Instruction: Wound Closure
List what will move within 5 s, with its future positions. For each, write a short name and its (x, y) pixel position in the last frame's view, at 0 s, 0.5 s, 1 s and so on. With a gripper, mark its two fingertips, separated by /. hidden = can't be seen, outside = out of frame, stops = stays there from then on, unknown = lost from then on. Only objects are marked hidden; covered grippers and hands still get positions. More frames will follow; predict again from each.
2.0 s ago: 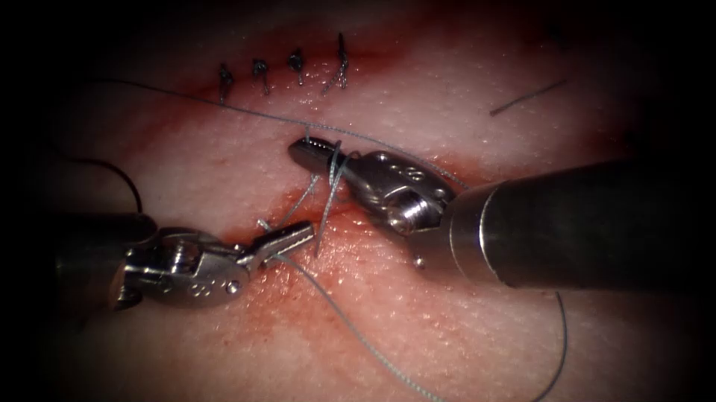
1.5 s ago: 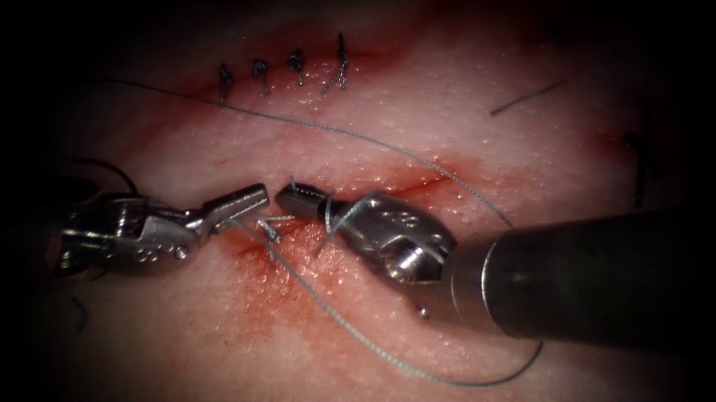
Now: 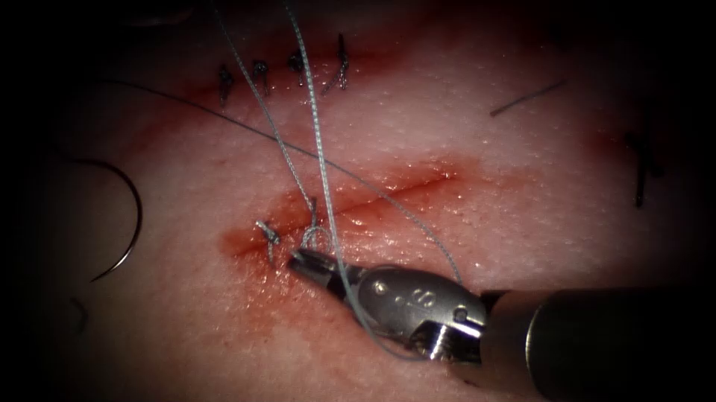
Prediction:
blue-green suture thread: (308, 173) (308, 172) (308, 171) (307, 170) (305, 170) (304, 170) (299, 188) (293, 212) (286, 223) (279, 225) (271, 228)
short suture tail piece: (298, 256) (308, 265) (319, 275) (327, 283) (336, 291) (337, 294) (333, 298) (328, 302) stops
left gripper: outside outside outside outside outside outside outside (288, 56)/(295, 74) (284, 106)/(290, 124) (277, 190)/(282, 209) (270, 275)/(274, 293)
right gripper: (294, 254)/(290, 264) (304, 261)/(299, 271) (314, 268)/(309, 279) (318, 278)/(313, 288) (330, 286)/(323, 295) (333, 290)/(325, 299) (348, 294)/(332, 324) (366, 299)/(342, 355) (335, 275)/(312, 332) (270, 234)/(256, 273) (206, 192)/(200, 213)

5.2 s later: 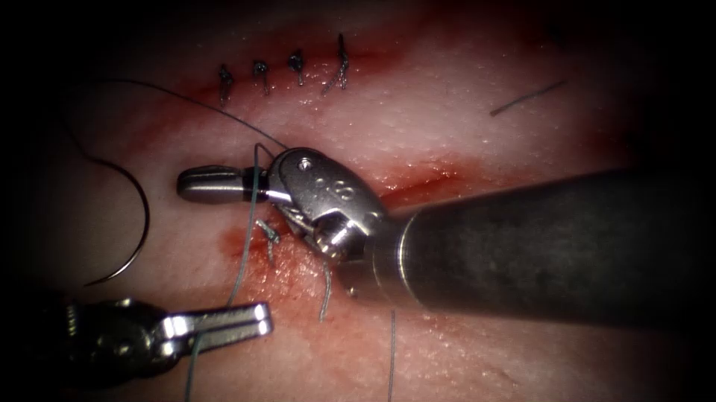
blue-green suture thread: (268, 229) (275, 229) (280, 230) (282, 236) (283, 238) (283, 238) (284, 238) (289, 238) (298, 236) (310, 232) (320, 229)
short suture tail piece: (326, 303) (326, 303) (326, 303) (326, 303) (326, 303) (326, 303) (324, 299) (321, 289) (317, 250) (318, 204) (318, 175)
left gripper: (267, 308)/(271, 327) (268, 273)/(271, 290) (270, 240)/(272, 254) (276, 210)/(278, 223) (278, 200)/(280, 214) (275, 206)/(277, 220) (275, 230)/(277, 244) (280, 284)/(282, 299) outside outside outside
right gripper: (180, 175)/(178, 190) (207, 180)/(206, 194) (236, 196)/(238, 210) (276, 263)/(283, 274) (298, 295)/(316, 310) (289, 293)/(328, 318) (286, 286)/(328, 311) (299, 290)/(318, 301) (304, 257)/(314, 264) (301, 207)/(309, 215) (295, 174)/(301, 182)

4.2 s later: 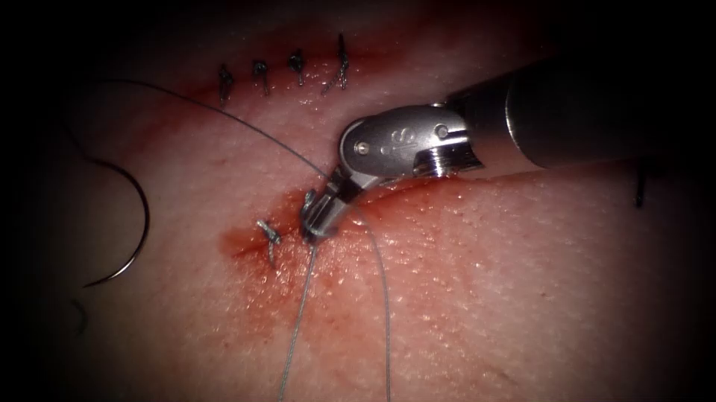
blue-green suture thread: (302, 234) (315, 231) (323, 228) (329, 226) (330, 229) (325, 232) (322, 234) (322, 237) (322, 240) (328, 238) (323, 234)
short suture tail piece: (315, 227) (319, 189) (315, 169) (310, 154) (312, 157) (311, 174) (310, 176) (306, 165) (303, 154) stops
left gripper: outside outside outside outside outside outside outside outside (317, 154)/(319, 175) (309, 135)/(313, 154) (293, 124)/(297, 140)
right gripper: (304, 234)/(313, 241) (299, 189)/(306, 197) (292, 167)/(298, 176) (285, 152)/(291, 161) (287, 153)/(293, 162) (274, 149)/(290, 189) (256, 166)/(274, 216) (239, 205)/(250, 238) (223, 244)/(225, 260) (198, 268)/(200, 283) (172, 268)/(175, 285)

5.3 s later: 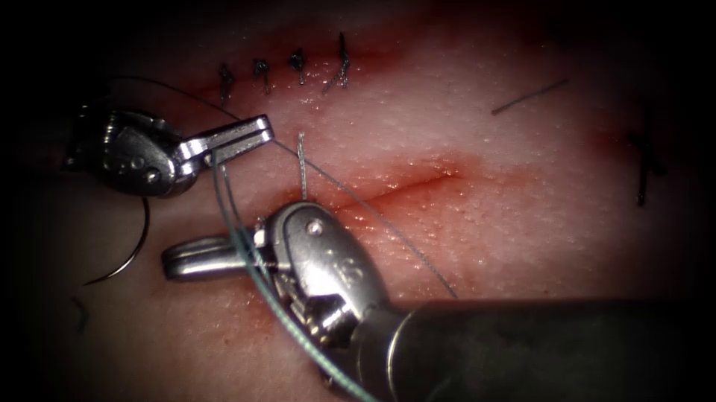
blue-green suture thread: (313, 232) (308, 232) (318, 232) (320, 232) (323, 232) (319, 232) (311, 228) (298, 209) (293, 197) (291, 193) (291, 190)
short suture tail piece: (302, 152) (302, 152) (302, 152) (302, 152) (300, 154) (294, 170) (308, 205) (322, 238) (334, 254) (342, 256) (348, 267)
left gripper: (267, 119)/(272, 135) (255, 176)/(258, 190) (288, 218)/(291, 230) (311, 231)/(314, 244) (315, 230)/(319, 243) (290, 206)/(294, 219) (223, 131)/(228, 144) outside outside outside outside
right gripper: (163, 257)/(167, 275) (227, 179)/(228, 195) (232, 183)/(230, 197) (285, 151)/(259, 187) (303, 145)/(276, 171) (282, 163)/(276, 173) (302, 199)/(298, 211) (319, 233)/(315, 245) (329, 250)/(325, 263) (338, 252)/(334, 263) (342, 261)/(337, 274)

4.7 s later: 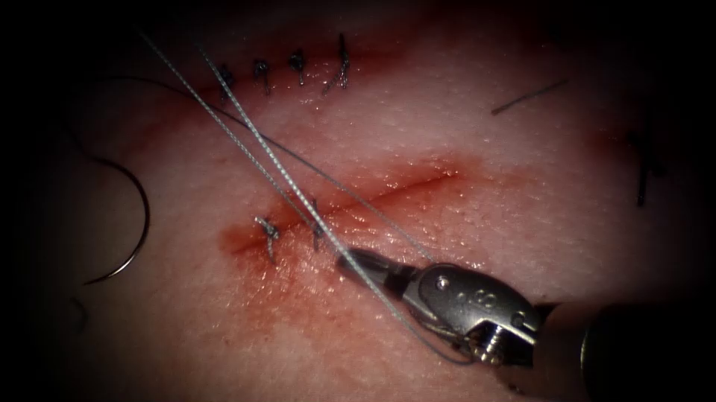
blue-green suture thread: (291, 192) (294, 201) (303, 219) (308, 223) (310, 229) (313, 234) (334, 221) (349, 212) (355, 212) stops
short suture tail piece: (345, 257) (351, 267) (352, 270) (350, 275) (354, 272) stops
left gripper: outside outside outside (151, 27)/(163, 33) (155, 93)/(170, 110) (160, 160)/(177, 188) outside outside outside (358, 214)/(389, 289) (358, 241)/(379, 300)
right gripper: (341, 252)/(337, 264) (348, 241)/(334, 276) (327, 199)/(302, 266) (286, 177)/(261, 242) (289, 171)/(264, 237) (293, 165)/(267, 232) (350, 152)/(326, 220) (389, 143)/(369, 213) (400, 139)/(388, 215) (405, 137)/(399, 216) (404, 141)/(398, 218)

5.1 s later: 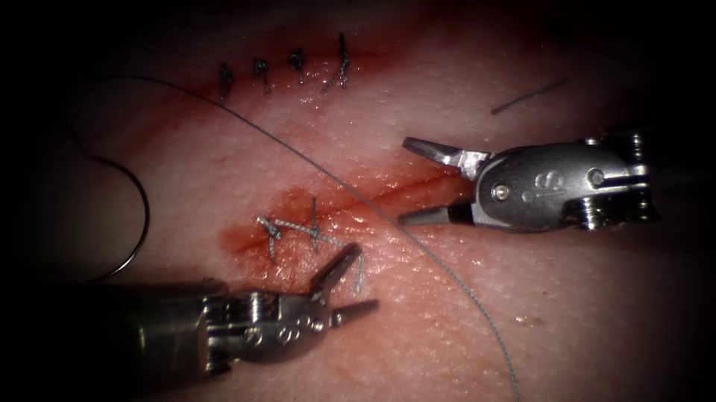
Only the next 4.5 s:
short suture tail piece: (360, 271) (360, 268) (340, 264) (323, 263) (322, 264) (322, 264) (323, 264) (331, 264) (282, 333) (233, 355)
left gripper: (358, 247)/(378, 304) (352, 262)/(362, 285) (335, 263)/(340, 274) (320, 261)/(324, 272) (317, 262)/(322, 273) (319, 263)/(323, 275) (320, 265)/(324, 276) (321, 272)/(327, 283) (266, 343)/(272, 353) (211, 359)/(217, 369)
right gripper: (404, 142)/(398, 219) (398, 149)/(393, 225) (384, 162)/(382, 237) (343, 186)/(346, 256) (303, 204)/(315, 273) (275, 214)/(295, 285) (247, 224)/(275, 297) (250, 237)/(260, 269) (308, 194)/(306, 248) (356, 153)/(353, 236)

